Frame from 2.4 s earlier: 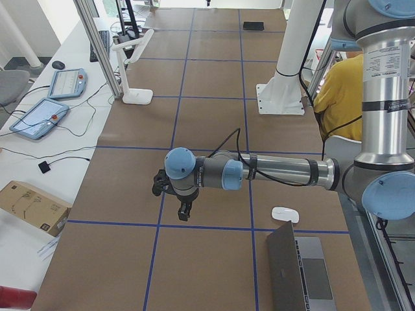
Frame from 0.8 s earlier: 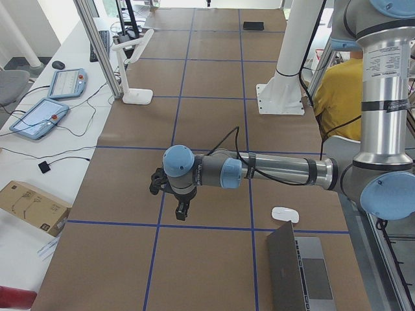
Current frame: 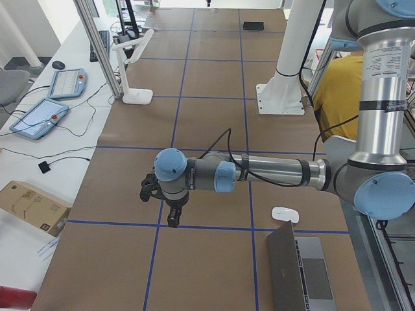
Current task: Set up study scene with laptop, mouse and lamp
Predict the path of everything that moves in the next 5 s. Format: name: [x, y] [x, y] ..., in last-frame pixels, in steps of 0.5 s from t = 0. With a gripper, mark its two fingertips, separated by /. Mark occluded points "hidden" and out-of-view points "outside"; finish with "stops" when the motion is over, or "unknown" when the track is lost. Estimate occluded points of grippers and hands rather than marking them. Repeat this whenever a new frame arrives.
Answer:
grey laptop: [298, 275] [298, 275] [298, 275] [298, 275] [298, 275] [298, 275] [298, 275] [295, 274] [290, 273] [285, 272] [267, 267]
robot's left gripper: [177, 223]/[183, 200] [186, 244]/[188, 218] [232, 276]/[219, 248] [278, 284]/[254, 262] [312, 259]/[284, 248] [321, 262]/[294, 256] [320, 275]/[294, 271] [316, 279]/[294, 275] [299, 277]/[298, 277] [289, 274]/[288, 274] [271, 268]/[270, 268]

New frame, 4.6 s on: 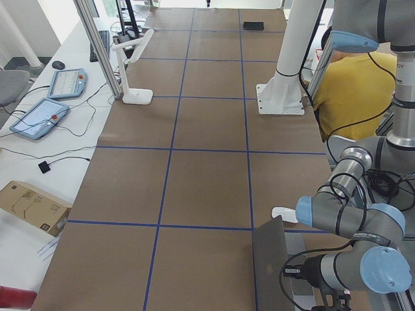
grey laptop: [283, 271] [261, 266] [227, 244] [193, 216] [168, 180] [164, 146] [166, 124] [175, 114] [181, 111] [187, 109] [188, 108]
robot's left gripper: [285, 273]/[284, 273] [263, 265]/[262, 264] [228, 239]/[227, 239] [183, 194]/[182, 194] [153, 144]/[152, 144] [148, 112]/[147, 112] [152, 93]/[151, 93] [163, 84]/[162, 83] [176, 79]/[175, 79] [181, 79]/[180, 78] [176, 79]/[176, 79]

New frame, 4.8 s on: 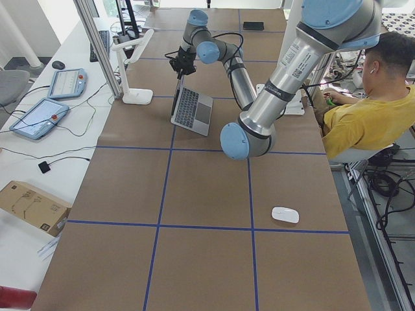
grey laptop: [190, 109] [185, 108] [179, 107] [177, 107] stops
robot's left gripper: [179, 79]/[179, 79] [173, 78]/[173, 78] [167, 81]/[166, 81] [164, 84]/[163, 84] [162, 86]/[162, 86] [163, 88]/[161, 87] [169, 86]/[155, 81] [175, 81]/[159, 73] [187, 91]/[174, 79] [197, 107]/[186, 94] [204, 132]/[198, 116]

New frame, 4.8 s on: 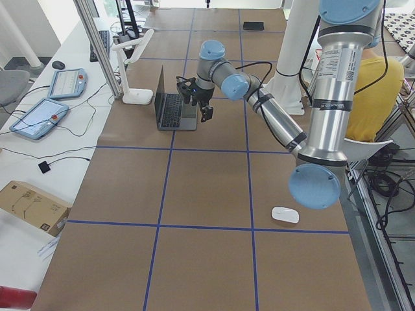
robot's left gripper: [202, 121]/[194, 106] [204, 149]/[201, 131] [203, 179]/[203, 160] [209, 205]/[210, 184] [213, 207]/[213, 185] stops
robot's right gripper: [209, 9]/[207, 4] [207, 8]/[206, 4] [208, 8]/[207, 4] [209, 8]/[208, 3] [212, 7]/[211, 3] [215, 3]/outside [223, 1]/outside [227, 2]/outside [229, 4]/[238, 1] [240, 10]/[249, 8] [246, 13]/[253, 11]

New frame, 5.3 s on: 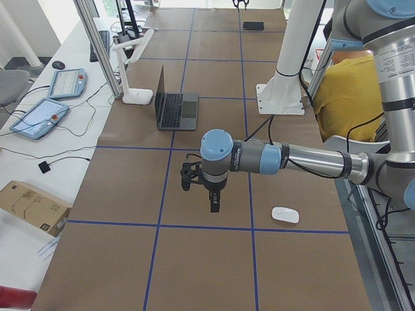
black mouse pad: [254, 26] [254, 26] [254, 26] [254, 26] [254, 26] [254, 26] [254, 26] [253, 26] [244, 28] [231, 31] [219, 35]
robot's right gripper: [240, 13]/[246, 12] [229, 18]/[239, 14] [239, 22]/[248, 18] [242, 24]/[251, 19] [243, 24]/[250, 20] [244, 24]/[251, 20] [246, 24]/[250, 21] [246, 23]/[246, 23] [242, 22]/[242, 22] [228, 24]/[228, 24] [213, 26]/[213, 26]

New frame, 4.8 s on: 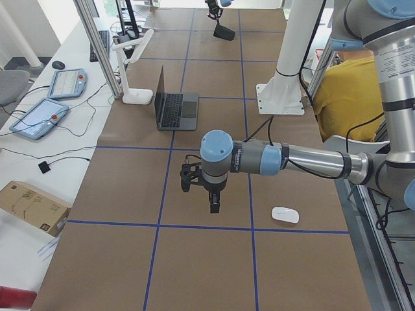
black mouse pad: [224, 32] [213, 38] [201, 43] [190, 48] [190, 60] [189, 64] [188, 66] [188, 70] [189, 74] [190, 78] [190, 81]
robot's right gripper: [219, 25]/[219, 25] [207, 27]/[207, 27] [197, 28]/[197, 28] [192, 36]/[192, 36] [191, 49]/[191, 49] [188, 55]/[188, 55] [183, 58]/[183, 58] [177, 63]/[177, 63] [179, 70]/[179, 70] [180, 75]/[181, 75] [181, 75]/[181, 75]

